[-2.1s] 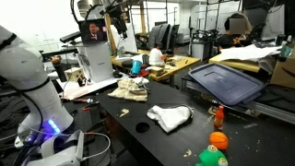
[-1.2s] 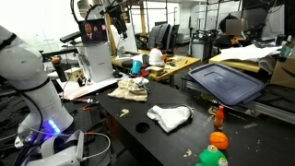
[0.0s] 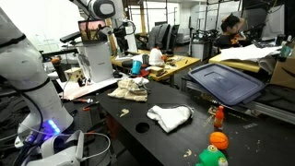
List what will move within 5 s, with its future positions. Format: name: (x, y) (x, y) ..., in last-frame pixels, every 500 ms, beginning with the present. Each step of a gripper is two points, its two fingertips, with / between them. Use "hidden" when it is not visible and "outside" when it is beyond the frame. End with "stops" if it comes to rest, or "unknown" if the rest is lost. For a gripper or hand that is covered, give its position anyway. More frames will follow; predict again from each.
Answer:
gripper: (127, 55)/(122, 51) (128, 67)/(124, 64) (126, 77)/(123, 74) (130, 82)/(125, 80) (133, 79)/(127, 79) (134, 81)/(128, 82) (135, 85)/(128, 86) (138, 88)/(133, 88) (137, 85)/(137, 85) (139, 77)/(139, 77) (137, 74)/(137, 74)

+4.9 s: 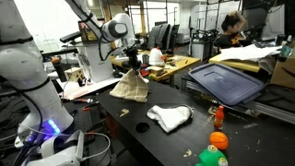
beige checked towel: (131, 88) (134, 85) (153, 73) (155, 67) (147, 65) (136, 65) (139, 68) (143, 70) (143, 74) (148, 78) (148, 87)
gripper: (138, 74)/(137, 74) (136, 69)/(136, 69) (147, 54)/(147, 53) (149, 45)/(149, 45) (139, 39)/(139, 39) (134, 41)/(134, 40) (137, 47)/(137, 47) (135, 48)/(135, 48) (134, 52)/(134, 51) (139, 56)/(139, 56) (140, 57)/(144, 56)

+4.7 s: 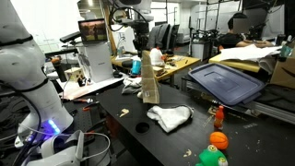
beige checked towel: (149, 80) (148, 90) (146, 99) stops
gripper: (140, 57)/(141, 57) (139, 55)/(145, 54) (133, 53)/(138, 51) (133, 61)/(135, 60) (136, 75)/(139, 74) (136, 76)/(139, 75) (135, 79)/(138, 77) (138, 93)/(142, 89) (159, 105)/(158, 100) (176, 112)/(170, 106) (177, 115)/(171, 107)

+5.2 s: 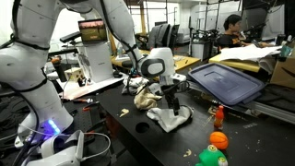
white towel with dark trim: (171, 117) (170, 117) (172, 117) (186, 126) (194, 130) (199, 133) (197, 132) (193, 130) stops
orange toy basketball: (218, 141) (218, 141) (218, 141) (219, 141) (222, 142) (227, 148) (225, 145) (221, 142) stops
gripper: (177, 115)/(171, 108) (174, 116)/(168, 109) (178, 119)/(172, 113) (194, 125)/(187, 120) (210, 135)/(203, 129) (217, 139)/(211, 134) (217, 141)/(211, 133) (209, 135)/(204, 125) (219, 135)/(213, 123) (233, 123)/(223, 109) (212, 91)/(202, 82)

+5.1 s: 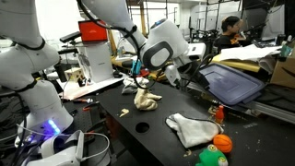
gripper: (208, 89)/(198, 80) (193, 90)/(183, 81) (190, 85)/(179, 80) (181, 78)/(171, 75) (176, 77)/(166, 74) (175, 77)/(164, 74) (175, 77)/(164, 74) (175, 77)/(164, 74) (175, 77)/(164, 75) (175, 78)/(164, 75) (170, 80)/(160, 76)

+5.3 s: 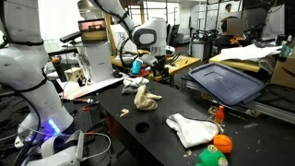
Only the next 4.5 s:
gripper: (164, 82)/(156, 77) (153, 88)/(146, 81) (144, 100)/(143, 91) (145, 105)/(148, 95) (147, 105)/(151, 96) (148, 107)/(153, 98) (153, 108)/(155, 103) (158, 99)/(158, 98) (152, 102)/(154, 96) (150, 108)/(154, 100)

